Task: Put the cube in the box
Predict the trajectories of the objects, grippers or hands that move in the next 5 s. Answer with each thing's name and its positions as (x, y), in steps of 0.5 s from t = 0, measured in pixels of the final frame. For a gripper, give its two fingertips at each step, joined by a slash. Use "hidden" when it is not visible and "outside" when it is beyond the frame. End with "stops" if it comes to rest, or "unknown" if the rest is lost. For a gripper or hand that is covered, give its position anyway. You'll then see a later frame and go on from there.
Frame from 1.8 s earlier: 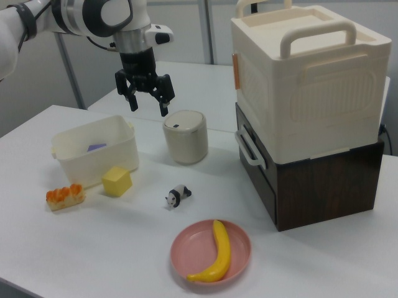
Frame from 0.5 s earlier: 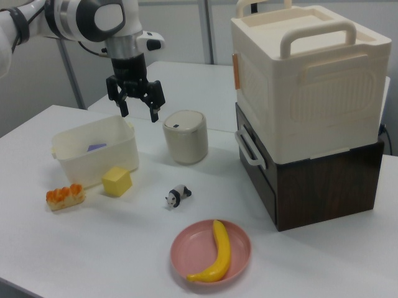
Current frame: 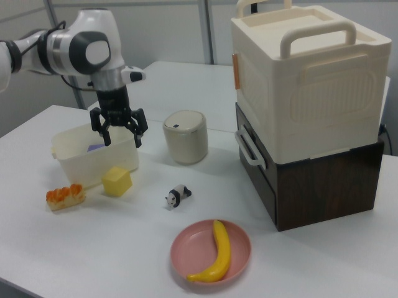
yellow cube: (117, 181) (117, 181) (117, 181) (117, 181) (117, 181) (120, 171) (109, 143) (98, 117) hidden hidden hidden
gripper: (138, 146)/(110, 145) (129, 159)/(103, 150) (132, 168)/(105, 160) (133, 175)/(108, 164) (128, 181)/(103, 173) (129, 179)/(114, 173) (125, 128)/(109, 120) (104, 122)/(90, 113) (111, 121)/(89, 108) (125, 122)/(102, 108) (128, 123)/(104, 111)

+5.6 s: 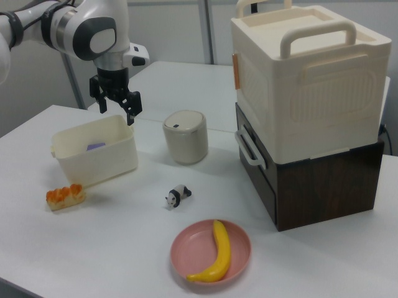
gripper: (130, 124)/(105, 113) (129, 126)/(105, 113) (125, 119)/(100, 107) (123, 120)/(98, 107) (124, 117)/(98, 104) (123, 116)/(98, 103) (122, 116)/(97, 103) (123, 115)/(98, 102) stops

